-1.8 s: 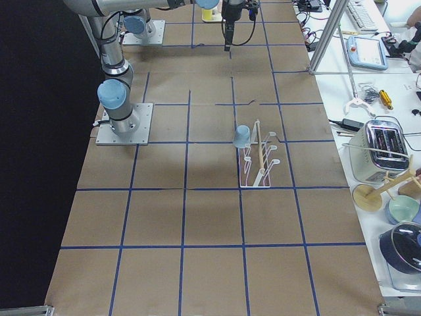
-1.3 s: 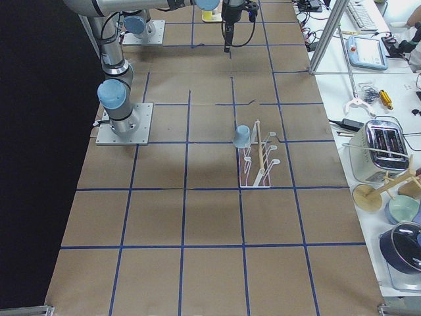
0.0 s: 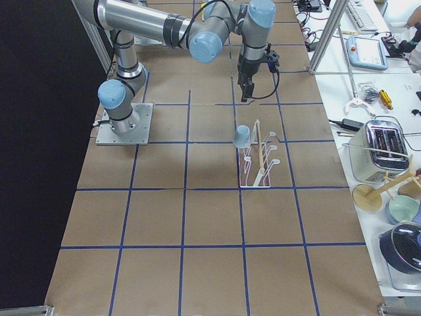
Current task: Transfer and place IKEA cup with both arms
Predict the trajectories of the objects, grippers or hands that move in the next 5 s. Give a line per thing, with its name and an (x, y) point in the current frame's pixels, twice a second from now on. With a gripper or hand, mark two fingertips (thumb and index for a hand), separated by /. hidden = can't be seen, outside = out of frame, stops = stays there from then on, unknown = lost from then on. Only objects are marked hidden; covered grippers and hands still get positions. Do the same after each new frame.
light blue cup: (241, 136) (241, 136) (241, 136) (241, 136) (241, 136) (241, 136) (241, 132) (242, 124) (243, 117) (236, 80) hidden
robot's right gripper: (241, 85)/(244, 102) (246, 108)/(252, 125) (241, 118)/(244, 135) (238, 124)/(241, 140) (241, 127)/(244, 143) (241, 130)/(243, 142) (239, 129)/(242, 141) (243, 124)/(246, 136) (243, 108)/(246, 120) (239, 75)/(241, 90) (234, 29)/(233, 45)

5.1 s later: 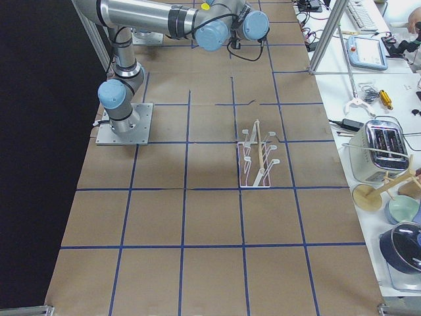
person's hand: (414, 31)/(409, 32) (410, 35)/(406, 36) stops
robot's right gripper: (233, 21)/(232, 37) outside/(226, 6) outside outside outside outside outside outside/(223, 1) (231, 3)/(226, 24) (235, 26)/(232, 46) (235, 41)/(236, 56)

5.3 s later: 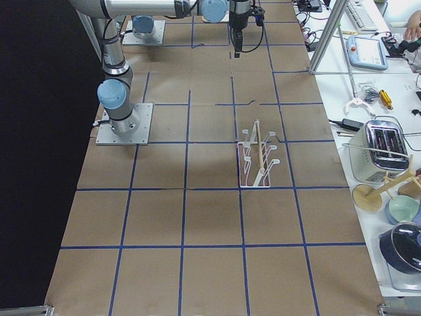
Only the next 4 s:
person's hand: (408, 37)/(403, 39) (408, 37)/(403, 39) (408, 37)/(404, 39) (408, 37)/(404, 39) (408, 37)/(404, 39) (408, 37)/(403, 39) (402, 38)/(397, 38) (395, 38)/(391, 36) (395, 38)/(391, 37)
robot's left gripper: outside/(229, 0) (228, 6)/(228, 6) (225, 11)/(225, 11) (225, 10)/(225, 11) (227, 1)/(228, 9) outside outside stops

